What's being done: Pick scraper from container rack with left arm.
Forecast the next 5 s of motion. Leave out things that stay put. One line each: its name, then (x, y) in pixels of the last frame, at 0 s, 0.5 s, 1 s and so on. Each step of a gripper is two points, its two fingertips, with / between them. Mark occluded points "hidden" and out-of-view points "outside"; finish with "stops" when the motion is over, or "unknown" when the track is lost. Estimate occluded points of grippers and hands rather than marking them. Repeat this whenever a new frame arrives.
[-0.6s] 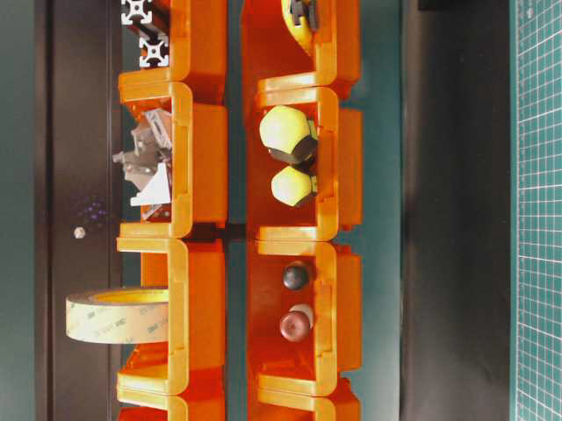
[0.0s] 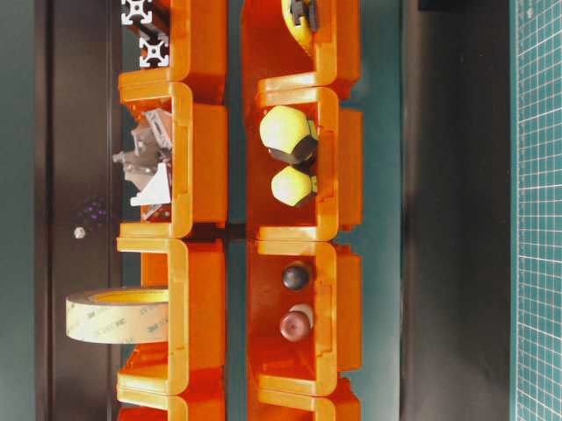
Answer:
scraper with wooden handle: hidden hidden hidden hidden hidden hidden hidden hidden hidden (238, 393) (323, 299)

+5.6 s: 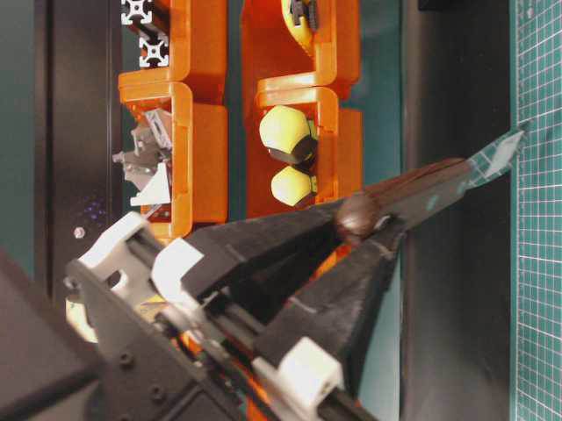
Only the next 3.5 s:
scraper with wooden handle: (423, 189) (432, 166) hidden hidden hidden (557, 156) stops
black two-finger gripper: (358, 203)/(398, 225) (363, 180)/(406, 202) (394, 248)/(438, 270) (434, 340)/(477, 363) (458, 397)/(501, 419) outside outside outside

